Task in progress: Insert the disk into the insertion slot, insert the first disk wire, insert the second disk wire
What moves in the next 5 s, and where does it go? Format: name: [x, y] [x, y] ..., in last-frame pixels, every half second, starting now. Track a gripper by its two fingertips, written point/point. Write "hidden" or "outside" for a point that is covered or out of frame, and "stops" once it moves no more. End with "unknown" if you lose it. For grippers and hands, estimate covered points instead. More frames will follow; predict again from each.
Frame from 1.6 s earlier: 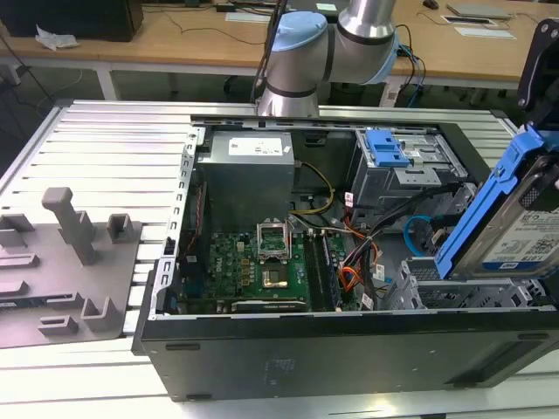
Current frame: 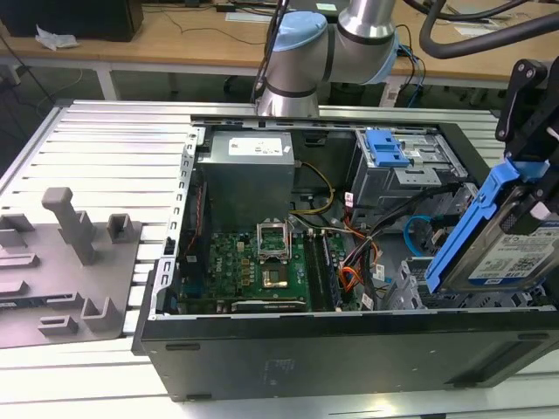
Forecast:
hard disk in blue caddy: [521, 230] [513, 223] [505, 215] [499, 220] [493, 225] [488, 231] [482, 238] [479, 242] [476, 247] [474, 250] [472, 254]
gripper: [495, 203]/[513, 228] [487, 194]/[503, 218] [480, 189]/[495, 212] [475, 193]/[489, 216] [472, 197]/[485, 219] [466, 202]/[479, 224] [462, 208]/[474, 231] [459, 213]/[471, 235] [457, 216]/[468, 239] [452, 224]/[463, 246] [449, 229]/[459, 251]

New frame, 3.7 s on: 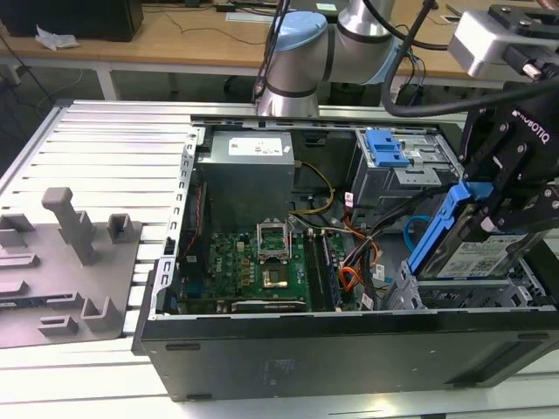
hard disk in blue caddy: [478, 244] [475, 248] [473, 252] [471, 256] [469, 259] [462, 268] [455, 277] [447, 287] [440, 297] stops
gripper: [458, 214]/[470, 236] [456, 218]/[467, 240] [450, 227]/[461, 249] [449, 229]/[459, 251] [449, 228]/[460, 251] [448, 226]/[461, 254] [450, 232]/[458, 248] [454, 239]/[454, 240] [458, 239]/[458, 240] [465, 239]/[466, 240] [458, 249]/[459, 249]

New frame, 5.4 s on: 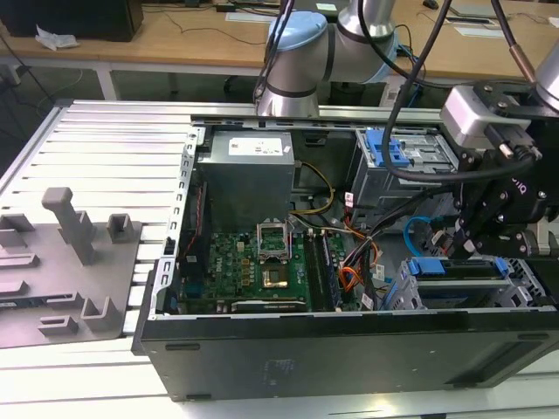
gripper: [455, 253]/[455, 254] [455, 254]/[455, 255] [454, 255]/[455, 255] [458, 255]/[458, 255] [465, 254]/[466, 254] [469, 249]/[470, 249] [472, 245]/[472, 246] [470, 243]/[473, 249] [465, 232]/[476, 253] [457, 217]/[467, 237] [447, 199]/[456, 216]

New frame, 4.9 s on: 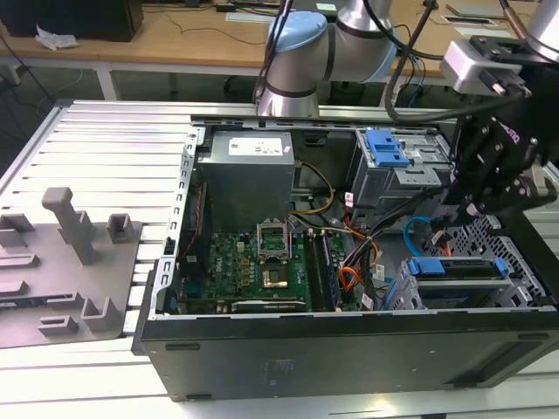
gripper: [449, 203]/[458, 220] [442, 190]/[451, 206] [440, 192]/[449, 209] [438, 197]/[446, 214] [438, 200]/[446, 216] [442, 201]/[450, 217] [442, 205]/[451, 221] [442, 212]/[450, 228] [443, 213]/[450, 228] [445, 219]/[447, 223] [446, 219]/[448, 223]

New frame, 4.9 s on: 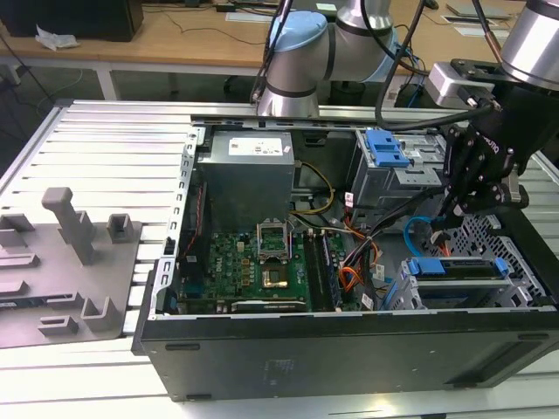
multicolored disk power wire: [443, 244] [444, 243] [444, 242] [445, 242] [447, 244] [449, 246] [451, 248] stops
gripper: [445, 219]/[447, 223] [450, 219]/[452, 223] [454, 225]/[456, 229] [457, 231]/[459, 235] [460, 237]/[463, 242] [462, 241]/[465, 246] [466, 249]/[469, 253] [469, 254]/[472, 259] stops

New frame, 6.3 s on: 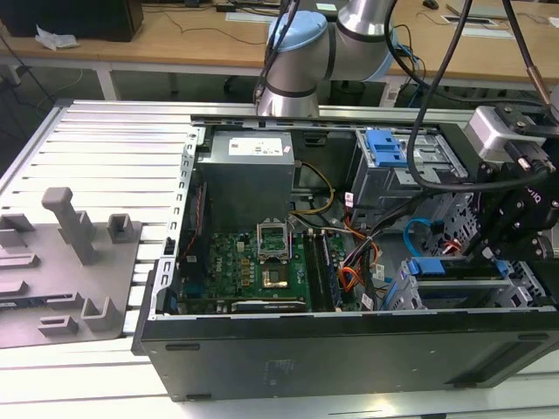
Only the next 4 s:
gripper: [472, 256]/[474, 261] [472, 256]/[474, 261] [471, 253]/[476, 263] [483, 237]/[489, 248] [488, 231]/[494, 241] [489, 234]/[492, 238] [491, 235]/[491, 235] [486, 236]/[487, 236] [463, 239]/[463, 239]

